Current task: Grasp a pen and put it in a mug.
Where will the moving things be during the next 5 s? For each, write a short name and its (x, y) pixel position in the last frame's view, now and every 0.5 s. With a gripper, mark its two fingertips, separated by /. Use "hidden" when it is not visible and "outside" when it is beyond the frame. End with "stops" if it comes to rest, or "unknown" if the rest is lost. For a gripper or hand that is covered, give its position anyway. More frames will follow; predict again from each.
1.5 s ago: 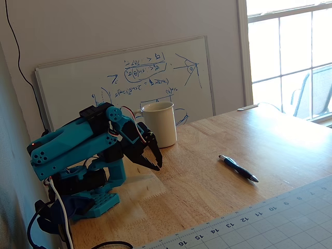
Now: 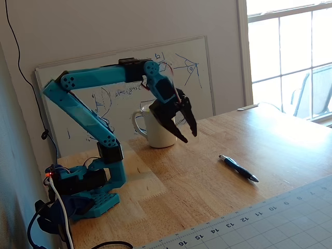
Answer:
dark blue pen: (239, 169) (239, 169) (239, 169) (239, 169) (239, 169) (239, 169) (239, 169) (239, 169) (242, 149) (247, 124) (228, 92)
gripper: (190, 142)/(196, 138) (240, 157)/(246, 152) (258, 161)/(263, 156) (245, 166)/(255, 159) (239, 167)/(255, 161) (237, 169)/(253, 163) (234, 176)/(250, 172) (233, 178)/(249, 174) (234, 178)/(239, 177) (258, 139)/(262, 136) (239, 87)/(238, 84)

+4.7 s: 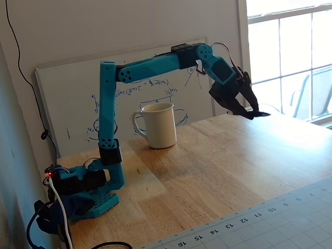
dark blue pen: (249, 114) (213, 78) (180, 70) (155, 77) (151, 81) (158, 85) (161, 98) (158, 117) stops
gripper: (254, 116)/(257, 112) (223, 65)/(220, 64) (181, 66)/(177, 67) (157, 67)/(154, 68) (150, 79)/(146, 80) (162, 83)/(159, 84) (168, 93)/(160, 94) (170, 86)/(160, 87) (176, 95)/(172, 85) (183, 124)/(183, 123) (170, 165)/(171, 164)

